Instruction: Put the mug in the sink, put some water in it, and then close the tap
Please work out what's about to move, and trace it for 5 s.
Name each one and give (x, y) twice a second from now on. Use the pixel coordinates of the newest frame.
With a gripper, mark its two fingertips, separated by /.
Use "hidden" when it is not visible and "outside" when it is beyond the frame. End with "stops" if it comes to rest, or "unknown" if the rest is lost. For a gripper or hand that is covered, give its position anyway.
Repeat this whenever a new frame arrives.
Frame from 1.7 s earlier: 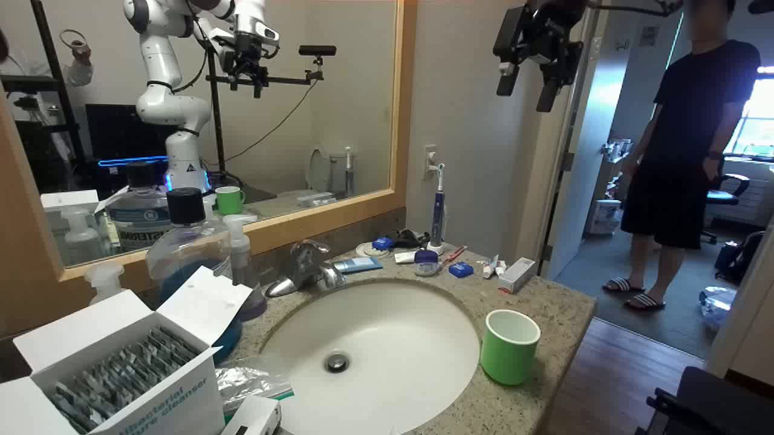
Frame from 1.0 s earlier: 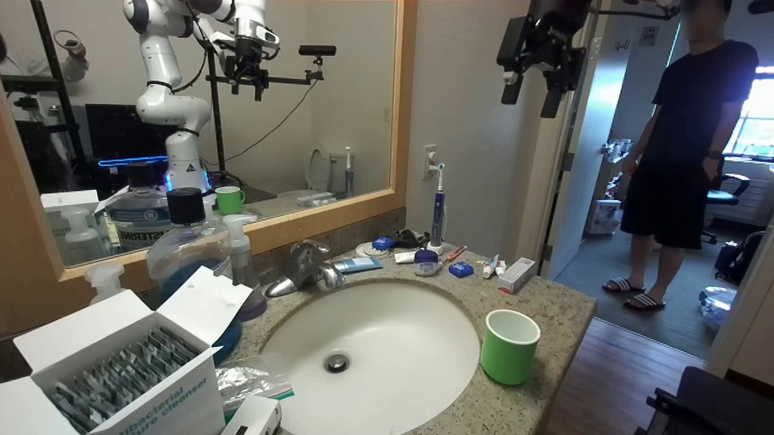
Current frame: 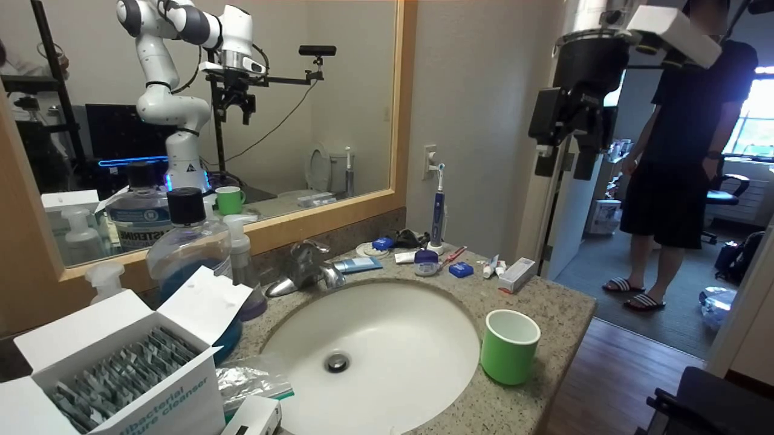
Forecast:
gripper: (580, 179)/(545, 176) (549, 209)/(512, 207) (545, 226)/(507, 226) (545, 248)/(505, 246) (553, 263)/(511, 262) (558, 265)/(516, 265) (558, 265)/(516, 266) (564, 278)/(522, 280) (577, 296)/(535, 301) (570, 312)/(530, 320) (564, 320)/(525, 328)

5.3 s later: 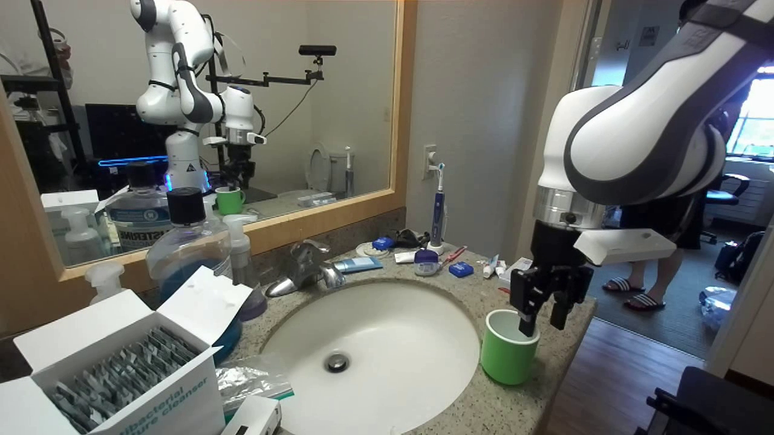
green mug: (509, 347) (514, 348) (518, 349) (507, 338) (483, 325) (455, 311) (428, 297) (408, 301) (390, 308) (372, 314) (366, 319)
gripper: (557, 325)/(527, 332) (545, 331)/(531, 335) (538, 334)/(534, 335) (530, 328)/(527, 329) (500, 297)/(497, 298) (471, 276)/(468, 277) (448, 280)/(445, 281) (420, 286)/(416, 287) (406, 292)/(403, 293) (391, 301)/(389, 302) (386, 305)/(383, 306)

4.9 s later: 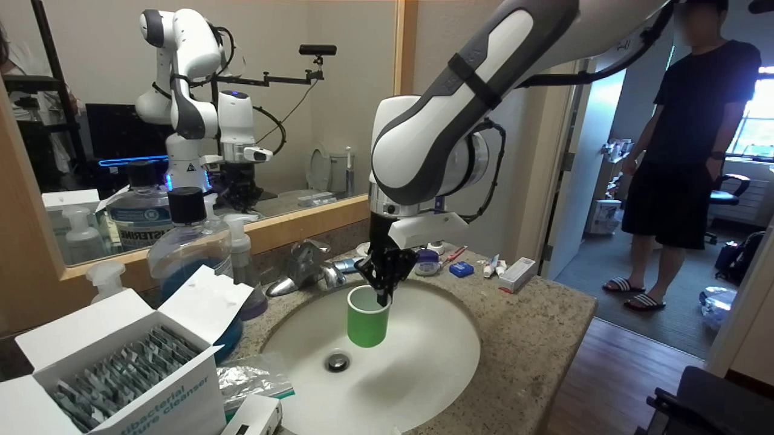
green mug: (368, 317) (360, 325) (355, 328) (350, 330) (347, 333) (354, 337) (358, 342) (355, 345) stops
gripper: (387, 303)/(384, 304) (380, 311)/(377, 312) (369, 312)/(366, 313) (370, 316)/(367, 317) (364, 319)/(361, 320) (363, 322)/(361, 323) (382, 328)/(380, 330) (380, 333)/(378, 334) (369, 333)/(367, 334) stops

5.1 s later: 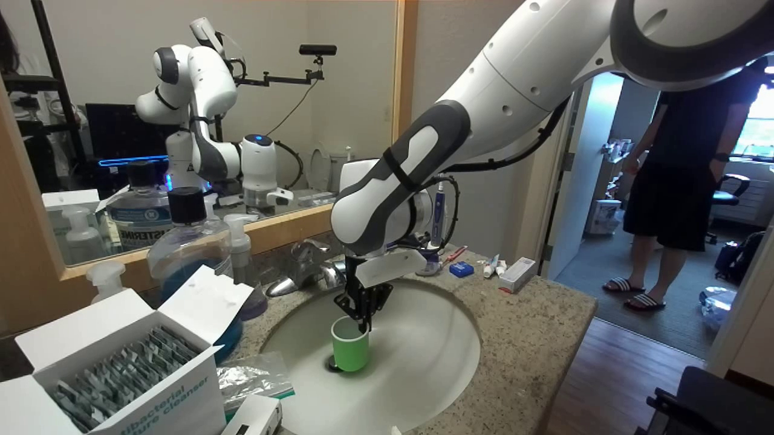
gripper: (368, 330)/(365, 331) (368, 331)/(366, 332) (371, 328)/(362, 333) (370, 327)/(364, 330) (376, 323)/(357, 332) (372, 324)/(360, 329) (374, 319)/(361, 324) (375, 320)/(365, 324) (387, 331)/(376, 336) (400, 332)/(394, 335) (407, 321)/(398, 324)

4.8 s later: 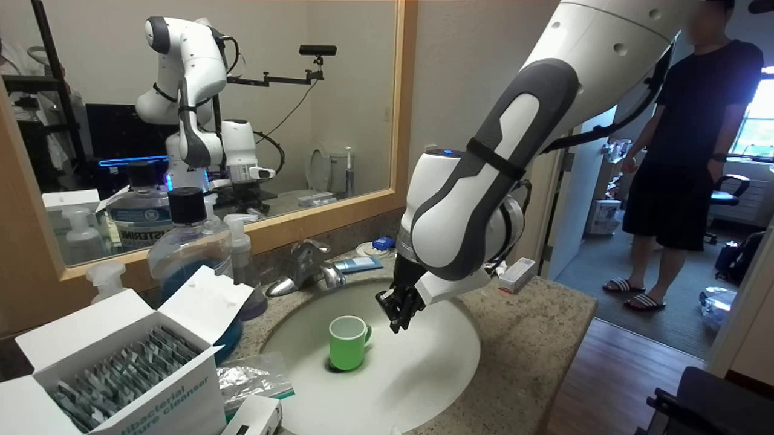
gripper: (404, 326)/(396, 329) (417, 312)/(407, 316) (450, 302)/(437, 306) (474, 294)/(447, 301) (474, 294)/(447, 300) (474, 294)/(447, 300) (474, 294)/(447, 300) (474, 294)/(447, 300) (481, 287)/(445, 294) (466, 261)/(432, 269) (409, 235)/(371, 247)

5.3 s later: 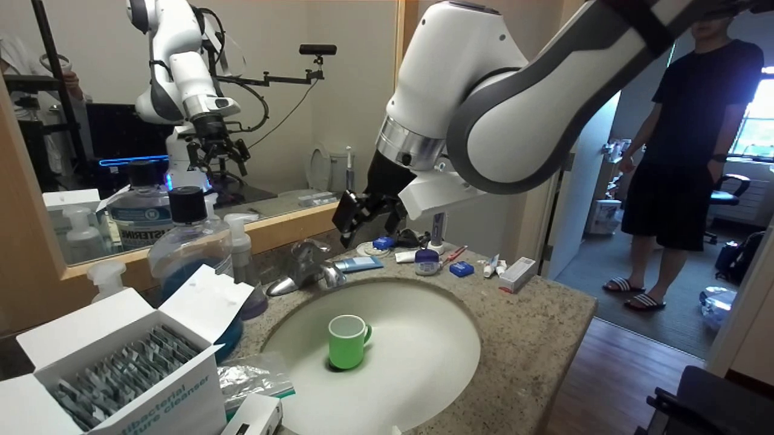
gripper: (386, 231)/(347, 244) (362, 226)/(322, 237) (347, 225)/(306, 236) (347, 225)/(308, 237) (344, 231)/(306, 245) (343, 240)/(306, 256) (335, 243)/(307, 255) (328, 244)/(312, 251) (320, 247)/(312, 250) (319, 243)/(310, 247) (328, 209)/(298, 219)

